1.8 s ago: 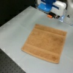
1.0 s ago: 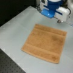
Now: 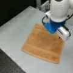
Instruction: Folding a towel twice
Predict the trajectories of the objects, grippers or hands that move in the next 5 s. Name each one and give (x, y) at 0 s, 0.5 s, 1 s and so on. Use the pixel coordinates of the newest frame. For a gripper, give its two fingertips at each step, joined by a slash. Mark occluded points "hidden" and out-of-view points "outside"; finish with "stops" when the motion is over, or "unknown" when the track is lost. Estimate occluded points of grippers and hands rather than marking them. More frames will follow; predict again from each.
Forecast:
gripper: (53, 30)/(60, 38) (53, 37)/(59, 46) (55, 43)/(61, 52) (58, 51)/(64, 61) (57, 55)/(63, 66) (57, 58)/(63, 68) (56, 59)/(62, 69) (55, 59)/(61, 69) (56, 57)/(62, 67) (55, 58)/(61, 67) (54, 58)/(60, 68)

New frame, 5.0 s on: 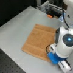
brown towel: (45, 43) (45, 43) (45, 43) (45, 43) (45, 42) (45, 41) (46, 39) (47, 37) (48, 36) (48, 35) (49, 34)
gripper: (54, 58)/(60, 68) (54, 59)/(59, 67) (55, 60)/(56, 62) (56, 61)/(56, 61) (56, 58)/(56, 58) (54, 54)/(54, 54) (58, 47)/(58, 47) (58, 38)/(58, 39) (59, 34)/(59, 34) (61, 31)/(61, 32) (63, 29)/(63, 30)

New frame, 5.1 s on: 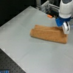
gripper: (63, 29)/(64, 29) (64, 29)/(64, 29) (63, 30)/(64, 31) (62, 27)/(65, 33) (65, 20)/(68, 26) (65, 22)/(70, 28) (67, 32)/outside (65, 35)/(71, 43) (64, 36)/(70, 44) (63, 38)/(70, 46) (63, 40)/(70, 47)

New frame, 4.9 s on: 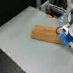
brown towel: (50, 35) (50, 35) (50, 35) (50, 35) (50, 35) (50, 35) (49, 34) (47, 34) (45, 33) (43, 34) (43, 33)
gripper: (63, 39)/(70, 47) (63, 39)/(69, 47) (63, 40)/(69, 47) (63, 40)/(69, 47) (63, 40)/(68, 47) (65, 42)/(66, 44) (64, 41)/(65, 42) (60, 35)/(61, 35) (55, 33)/(55, 33) (49, 32)/(49, 32) (45, 31)/(46, 31)

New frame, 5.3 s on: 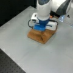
brown towel: (43, 33) (41, 32) (40, 32) stops
gripper: (43, 31)/(44, 31) (37, 29)/(37, 29) (34, 30)/(34, 31) (34, 33)/(34, 33) (33, 33)/(33, 33) (33, 34)/(33, 34) (32, 34)/(32, 34) (29, 34)/(34, 34) (26, 33)/(35, 33) (24, 28)/(33, 28) (26, 24)/(34, 24)

